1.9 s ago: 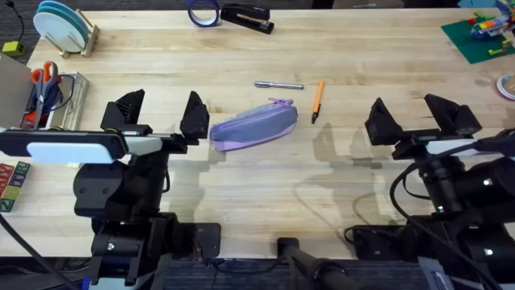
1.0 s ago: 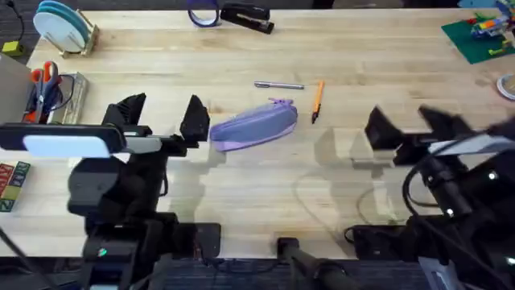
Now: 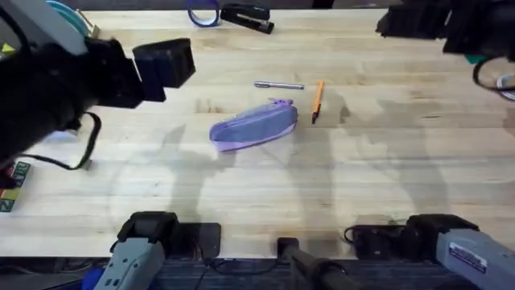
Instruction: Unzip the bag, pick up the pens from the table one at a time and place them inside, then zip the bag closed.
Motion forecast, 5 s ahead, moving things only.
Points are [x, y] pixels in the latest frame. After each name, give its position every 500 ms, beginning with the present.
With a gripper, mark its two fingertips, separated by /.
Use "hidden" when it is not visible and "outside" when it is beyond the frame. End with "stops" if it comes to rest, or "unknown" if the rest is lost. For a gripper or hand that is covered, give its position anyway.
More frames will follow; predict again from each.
robot's left gripper: [117, 44]/[176, 45] [127, 58]/[183, 60] [176, 72]/[219, 104] [165, 71]/[207, 109] [162, 94]/[198, 136] [163, 109]/[194, 150] [178, 105]/[204, 142] [200, 112]/[217, 144] [209, 115]/[222, 143] [222, 111]/[232, 137] [224, 118]/[232, 136]

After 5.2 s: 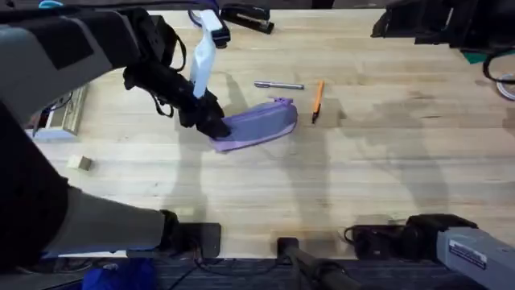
robot's right gripper: [377, 30]/[417, 37] [377, 29]/[416, 38] [370, 41]/[399, 69] [355, 29]/[382, 55] [300, 31]/[334, 47] [292, 43]/[329, 57] [289, 46]/[326, 58] [289, 48]/[325, 56] [275, 68]/[309, 71] [267, 85]/[299, 87] [261, 96]/[292, 97]

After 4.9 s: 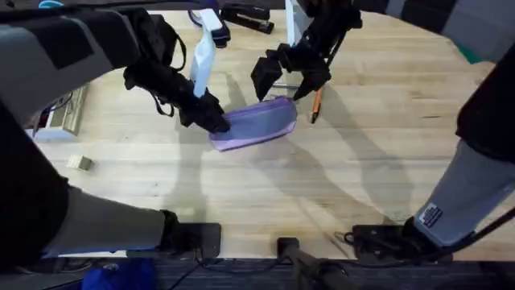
robot's right gripper: [262, 96]/[293, 96] [266, 96]/[289, 96] [279, 96]/[284, 96] [283, 97]/[284, 97] [285, 93]/[285, 93] [282, 80]/[282, 80] [281, 80]/[281, 80] [254, 98]/[254, 98] [236, 110]/[236, 110] stops

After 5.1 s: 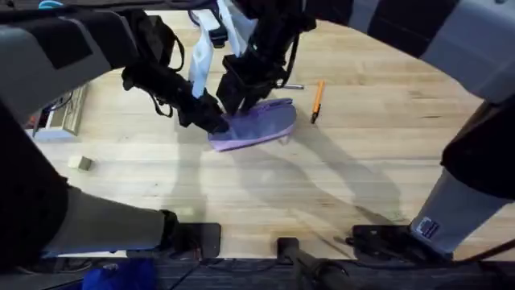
robot's left gripper: [228, 126]/[228, 126] [228, 125]/[228, 126] [228, 125]/[228, 125] [228, 125]/[228, 125] [228, 125]/[228, 125] [231, 120]/[231, 120] [231, 116]/[231, 116] stops
robot's right gripper: [232, 111]/[240, 109] [249, 83]/[284, 82] [273, 61]/[313, 60] [333, 19]/[395, 14] [368, 58]/[425, 68] [355, 75]/[397, 95] [343, 57]/[379, 83] [275, 92]/[316, 107] [240, 91]/[278, 107] [231, 94]/[268, 111] [234, 100]/[266, 118]

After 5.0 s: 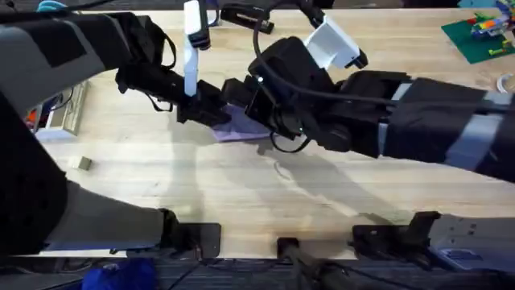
robot's right gripper: [234, 100]/[266, 118] [244, 104]/[260, 114] [255, 110]/[255, 110] [253, 112]/[253, 112] [236, 104]/[236, 104] [219, 108]/[219, 108] [220, 111]/[220, 111] [225, 101]/[254, 102] [222, 90]/[266, 101] [231, 74]/[258, 113] [242, 79]/[262, 121]

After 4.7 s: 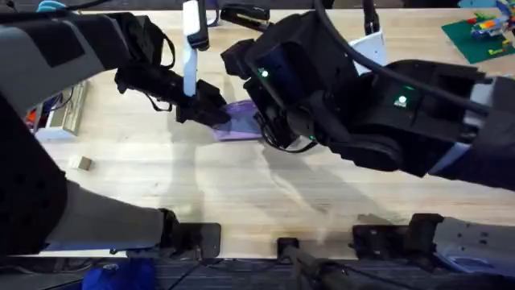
robot's right gripper: [234, 73]/[258, 114] [244, 84]/[263, 124] [246, 85]/[264, 123] [246, 90]/[259, 118] [252, 104]/[253, 106] [249, 101]/[249, 101] [237, 95]/[237, 95] [224, 110]/[224, 110] [219, 109]/[219, 110] [207, 85]/[232, 117] [239, 77]/[270, 111]

